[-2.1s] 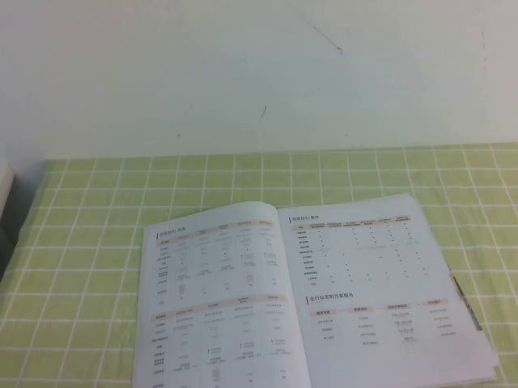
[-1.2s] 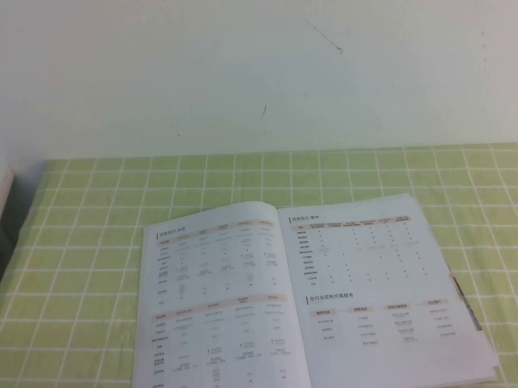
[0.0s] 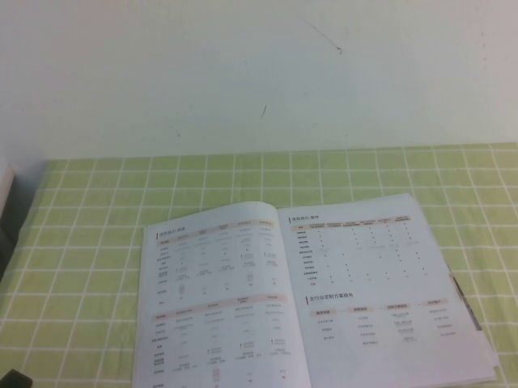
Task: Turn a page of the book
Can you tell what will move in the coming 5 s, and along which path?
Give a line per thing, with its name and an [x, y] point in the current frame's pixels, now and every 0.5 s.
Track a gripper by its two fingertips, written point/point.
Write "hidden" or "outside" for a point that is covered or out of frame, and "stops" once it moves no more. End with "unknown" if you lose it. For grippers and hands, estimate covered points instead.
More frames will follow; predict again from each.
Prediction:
robot's left gripper: outside [17, 363]/[18, 363] outside [81, 196]/[81, 196] [175, 200]/[175, 200] [242, 248]/[242, 248] [249, 256]/[249, 256] [284, 220]/[284, 221] [287, 270]/[287, 270] stops
robot's right gripper: outside outside outside outside outside outside [514, 292]/outside [507, 287]/outside [482, 294]/[509, 282] [467, 303]/[498, 289] [445, 307]/[472, 293]

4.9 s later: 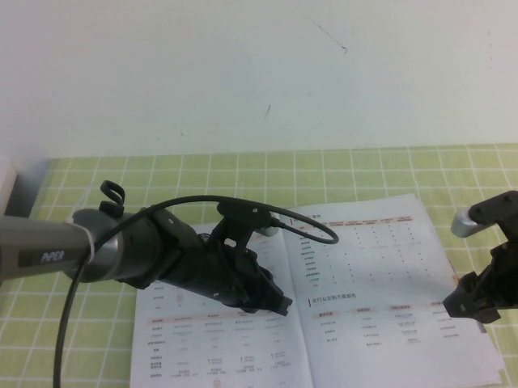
robot's right gripper: [450, 306]/[478, 292] [437, 308]/[463, 295] [436, 310]/[461, 298] [436, 309]/[462, 297] [437, 310]/[462, 298] [440, 304]/[461, 298] [429, 299]/[444, 297] [416, 283]/[429, 282] [379, 254]/[388, 254] [361, 232]/[368, 233] [338, 229]/[343, 229]

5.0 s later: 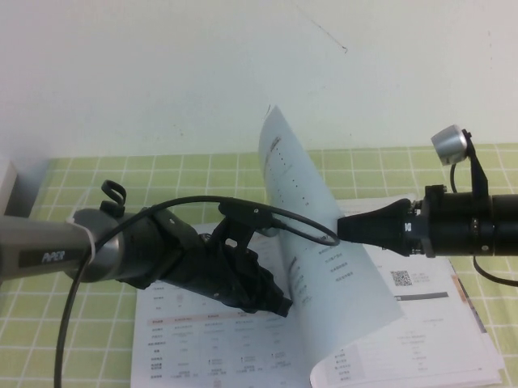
open white booklet: [303, 288] [294, 288] [291, 289] [290, 289] [290, 289] [290, 289] [287, 289] [287, 289] [286, 289] [273, 291] [269, 296]
robot's left gripper: [286, 267]/[286, 267] [263, 209]/[263, 209] [329, 163]/[329, 163] [505, 267]/[505, 267] [493, 352]/[493, 352] [472, 347]/[472, 348] [424, 330]/[424, 330] [403, 349]/[403, 349] [404, 352]/[404, 352] [403, 350]/[403, 350] [318, 284]/[318, 284]
robot's right gripper: [338, 229]/[343, 229] [328, 232]/[333, 231] [328, 233]/[332, 231] [327, 233]/[332, 230] [327, 233]/[332, 230] [328, 233]/[333, 230] [330, 232]/[335, 230] [333, 231]/[339, 229] [370, 246]/[380, 242] [370, 276]/[378, 273] [372, 274]/[378, 273]

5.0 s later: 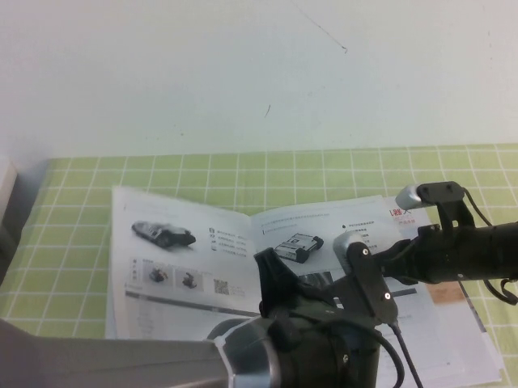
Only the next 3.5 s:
open white booklet: [269, 296] [288, 301] [304, 307] [309, 306] stops
robot's left gripper: [318, 284]/[318, 284] [268, 293]/[268, 293] [281, 281]/[281, 281] [282, 269]/[282, 269] [250, 153]/[250, 153] [194, 148]/[194, 148] [82, 337]/[82, 337] outside
robot's right gripper: [372, 274]/[378, 273] [390, 293]/[396, 293] [423, 306]/[429, 305] [421, 291]/[427, 290] [429, 212]/[433, 210] outside outside outside

